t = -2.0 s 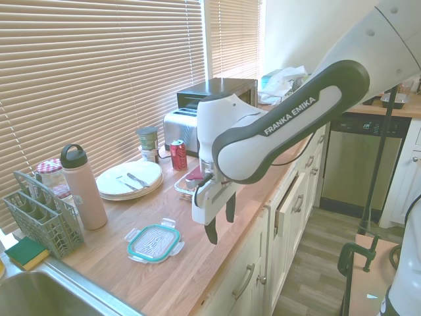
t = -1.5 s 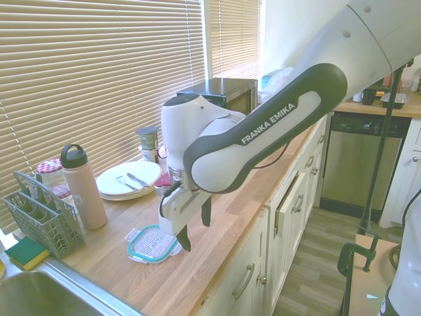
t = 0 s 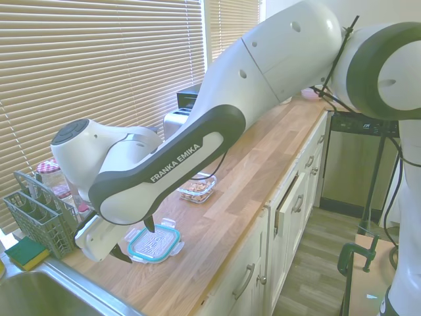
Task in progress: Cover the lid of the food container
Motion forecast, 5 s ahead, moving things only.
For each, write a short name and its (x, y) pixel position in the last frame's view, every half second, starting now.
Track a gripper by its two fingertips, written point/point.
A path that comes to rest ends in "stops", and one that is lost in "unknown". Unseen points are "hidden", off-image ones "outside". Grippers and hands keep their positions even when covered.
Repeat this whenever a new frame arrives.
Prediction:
clear container lid with teal rim: (154, 242) (154, 242) (154, 242) (154, 242) (154, 242) (156, 240) (160, 237) (161, 236) (162, 236) (162, 233) (163, 228)
robot gripper: (132, 263)/(153, 232) (133, 266)/(154, 236) (134, 269)/(154, 240) (135, 268)/(155, 238) (136, 265)/(156, 236) (139, 261)/(156, 237) (143, 256)/(153, 243) (146, 254)/(151, 247) (145, 251)/(150, 246) (144, 241)/(148, 236) (144, 224)/(148, 220)

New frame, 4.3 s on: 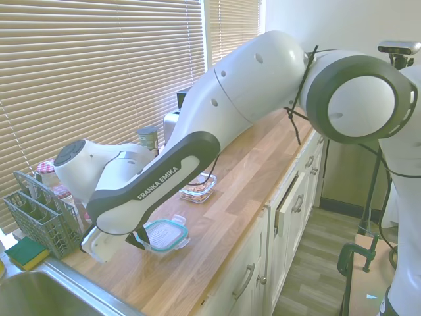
clear container lid with teal rim: (162, 235) (163, 230) (162, 225) (164, 212) (167, 200) (178, 189) (186, 183) (187, 178) (188, 176) (192, 175) (192, 176)
robot gripper: (145, 250)/(149, 244) (143, 230)/(147, 226) (146, 218)/(150, 213) (153, 201)/(158, 196) (161, 184)/(166, 180) (173, 173)/(177, 170) (182, 167)/(187, 163) (184, 161)/(188, 158) (184, 160)/(189, 157) (189, 158)/(194, 156) (189, 159)/(194, 157)

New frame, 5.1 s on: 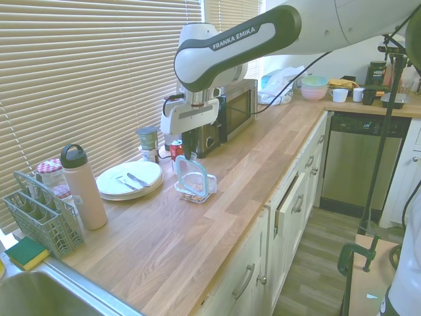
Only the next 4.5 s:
clear container lid with teal rim: (192, 176) (182, 175) (178, 176) (184, 174) (190, 175) (195, 177) (196, 180) stops
robot gripper: (188, 159)/(193, 157) (179, 158)/(184, 155) (175, 160)/(180, 157) (183, 156)/(187, 154) (195, 157)/(199, 156) (204, 160)/(208, 159) (207, 164)/(211, 164) (209, 168)/(212, 168) stops

